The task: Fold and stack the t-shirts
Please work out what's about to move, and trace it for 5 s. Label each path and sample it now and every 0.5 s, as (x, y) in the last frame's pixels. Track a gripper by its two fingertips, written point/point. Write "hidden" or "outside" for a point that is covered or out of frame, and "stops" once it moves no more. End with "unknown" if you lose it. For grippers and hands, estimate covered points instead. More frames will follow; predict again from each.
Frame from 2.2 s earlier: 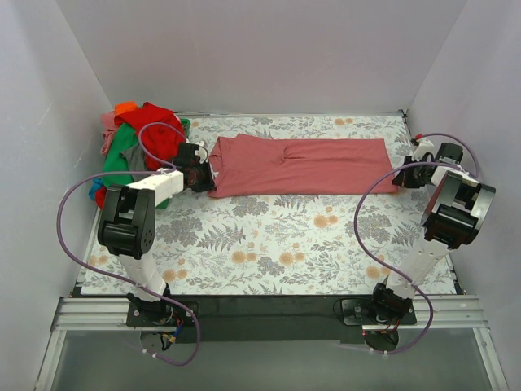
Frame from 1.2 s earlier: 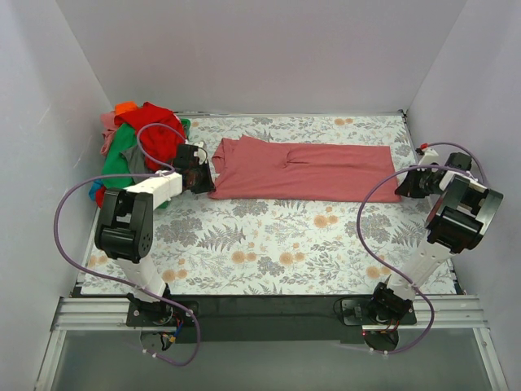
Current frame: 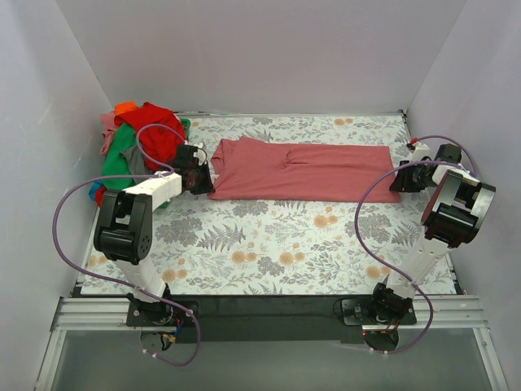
salmon-pink t-shirt: (304, 172) (304, 172) (304, 172) (304, 172) (303, 175) (303, 179) (302, 185) stops
robot's left gripper: (213, 190)/(214, 190) (213, 190)/(214, 190) (213, 190)/(214, 190) (211, 188)/(212, 187) (208, 194)/(210, 193) (206, 197)/(208, 197) (210, 216)/(211, 215) (196, 223)/(214, 215) (182, 202)/(203, 195) (177, 198)/(199, 192) (177, 198)/(199, 191)
robot's right gripper: (391, 188)/(396, 188) (393, 189)/(399, 189) (395, 189)/(395, 189) (402, 189)/(402, 189) (402, 199)/(402, 199) (403, 203)/(403, 203) (404, 203)/(404, 203) (400, 198)/(407, 199) (371, 180)/(381, 176) (295, 201)/(297, 188) (270, 158)/(275, 149)

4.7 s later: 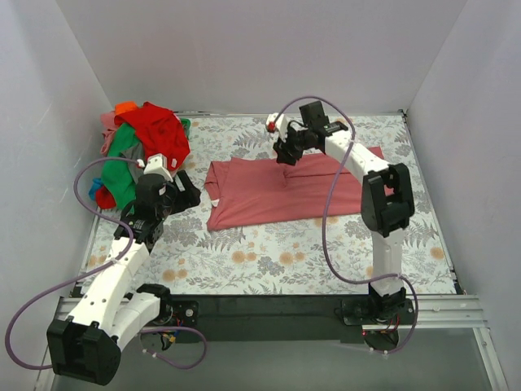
salmon-pink t-shirt: (302, 188) (302, 188) (302, 188) (302, 188) (310, 173) (315, 165) stops
robot's right gripper: (276, 163)/(280, 152) (271, 164)/(276, 155) (274, 166)/(279, 158) (277, 162)/(277, 162) (292, 145)/(292, 145) (303, 131)/(312, 125) (307, 152)/(317, 137) (334, 215)/(344, 197) (343, 221)/(353, 204) (346, 214)/(355, 198) (348, 201)/(351, 196)

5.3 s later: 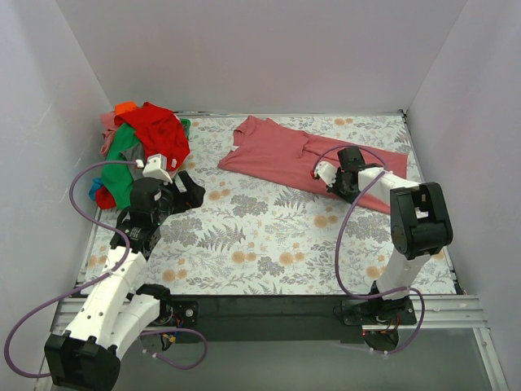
salmon-pink t-shirt: (315, 165) (312, 198) (312, 198) (308, 196) (304, 193) stops
robot's left gripper: (180, 194)/(204, 188) (182, 194)/(205, 189) (213, 200)/(229, 190) (229, 178)/(238, 168) (228, 164)/(230, 162) (211, 166)/(225, 159) (244, 188)/(259, 190) (270, 246)/(286, 246) (263, 243)/(283, 245) (269, 253)/(286, 249) (278, 251)/(292, 242)
robot's right gripper: (347, 199)/(347, 199) (318, 249)/(318, 239) (328, 185)/(335, 175) (320, 203)/(327, 194) (320, 201)/(327, 192) (329, 199)/(338, 190) (352, 196)/(363, 189) (354, 199)/(365, 193) stops

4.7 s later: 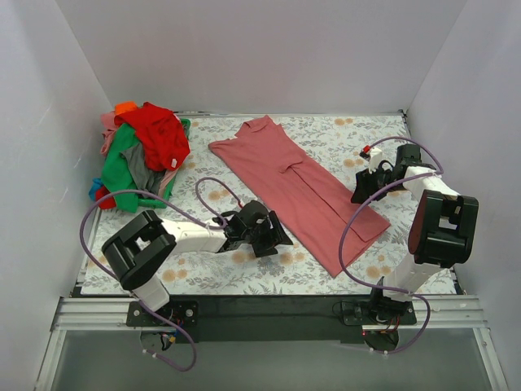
salmon-pink t-shirt: (300, 192) (300, 192) (300, 192) (300, 192) (284, 210) (277, 218) (277, 218) (279, 216) (286, 211) (291, 209) (291, 209)
robot's left gripper: (276, 252)/(291, 243) (282, 249)/(294, 241) (288, 239)/(299, 232) (292, 234)/(294, 233) (257, 253)/(258, 252) (222, 258)/(241, 247) (215, 237)/(237, 227) (213, 236)/(235, 227) (216, 233)/(237, 224) stops
robot's right gripper: (351, 200)/(361, 194) (351, 200)/(361, 194) (350, 200)/(360, 194) (349, 200)/(359, 194) (343, 201)/(352, 194) (291, 165)/(299, 159) (282, 152)/(292, 152) (283, 155)/(283, 155) (311, 147)/(314, 148) (317, 143)/(322, 145) (312, 139)/(318, 142)

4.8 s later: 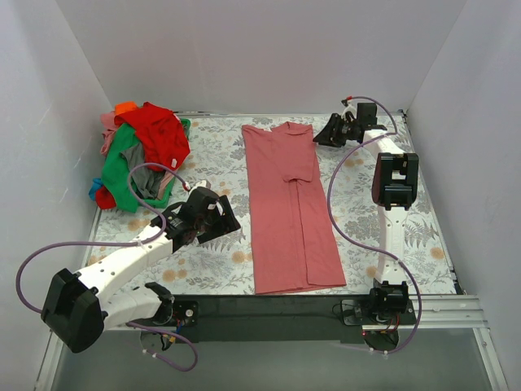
robot's right gripper: (314, 140)/(319, 142) (309, 141)/(313, 143) (313, 142)/(313, 142) (304, 136)/(305, 136) (314, 137)/(314, 137) (318, 136)/(322, 136) (320, 136)/(324, 137) (319, 139)/(319, 139) (318, 133)/(318, 133) (293, 142)/(293, 142) (280, 154)/(282, 153)

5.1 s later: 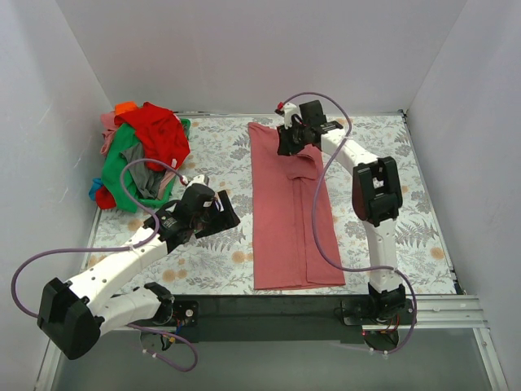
robot's left gripper: (216, 227)/(239, 220) (234, 228)/(257, 229) (247, 197)/(264, 216) (234, 219)/(247, 246) (232, 228)/(243, 257) (246, 259)/(247, 283) (256, 270)/(256, 293) (261, 271)/(261, 293) (262, 272)/(262, 289) stops
robot's right gripper: (279, 153)/(282, 151) (297, 179)/(305, 162) (321, 226)/(329, 199) (323, 243)/(328, 216) (321, 256)/(322, 229) stops

